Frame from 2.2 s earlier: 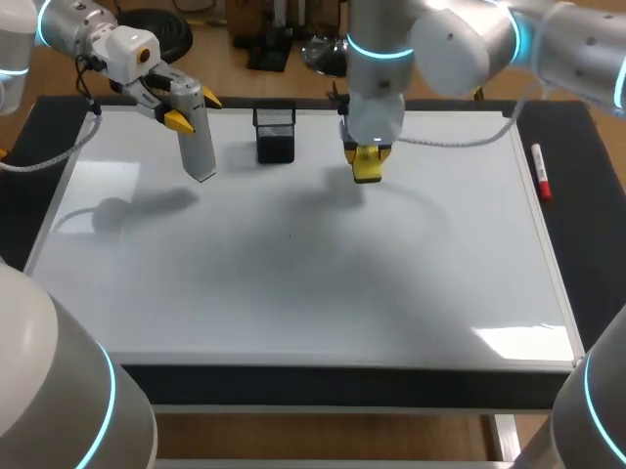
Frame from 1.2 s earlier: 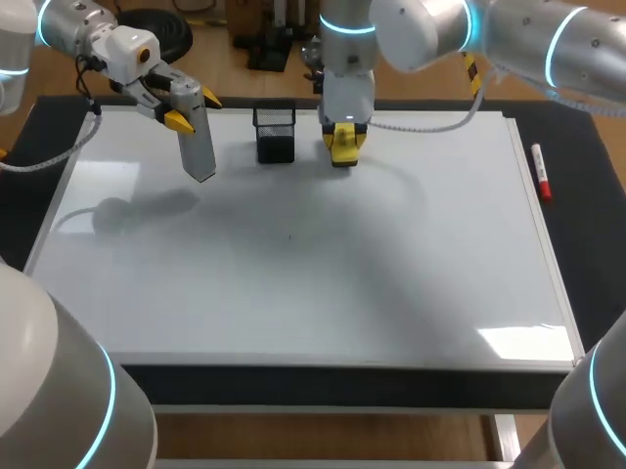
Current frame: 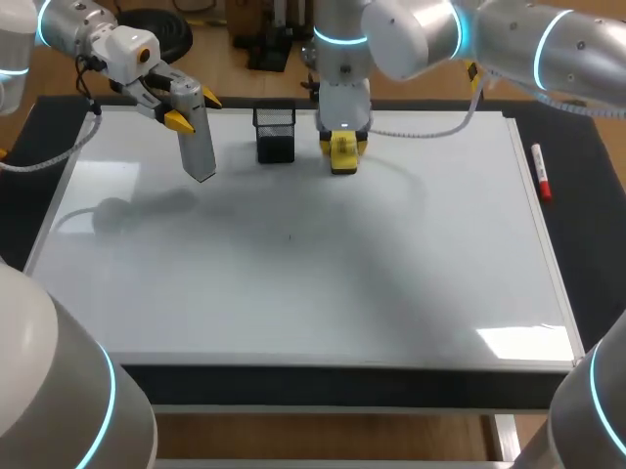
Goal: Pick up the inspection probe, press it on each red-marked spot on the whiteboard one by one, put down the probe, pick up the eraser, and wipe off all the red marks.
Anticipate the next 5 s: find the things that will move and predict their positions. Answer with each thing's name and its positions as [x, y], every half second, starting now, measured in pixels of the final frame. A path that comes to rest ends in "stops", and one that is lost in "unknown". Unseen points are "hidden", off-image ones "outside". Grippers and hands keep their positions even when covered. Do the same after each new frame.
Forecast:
gray inspection probe: [194, 130] [194, 130] [194, 130] [194, 130] [194, 130] [195, 129] [200, 123] [207, 112] [219, 91] [231, 69] [247, 64]
robot's left gripper: [203, 113] [203, 113] [203, 113] [203, 113] [203, 113] [203, 113] [203, 113] [221, 92] [229, 71] [245, 47] [259, 41]
robot's right gripper: [344, 151] [351, 144] [369, 135] [394, 124] [407, 111] [413, 110] stops

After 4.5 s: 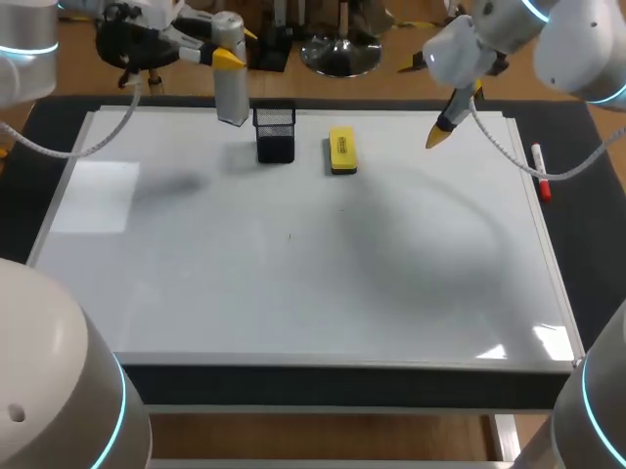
gray inspection probe: [231, 69] [247, 64] [257, 65] [265, 68] [268, 69] [269, 71] [269, 74] [271, 80] [271, 87] [272, 95] [272, 102]
robot's left gripper: [245, 47] [259, 41] [272, 40] [278, 43] [278, 44] [279, 46] [280, 49] [282, 56] [280, 66] [282, 74] [282, 82]

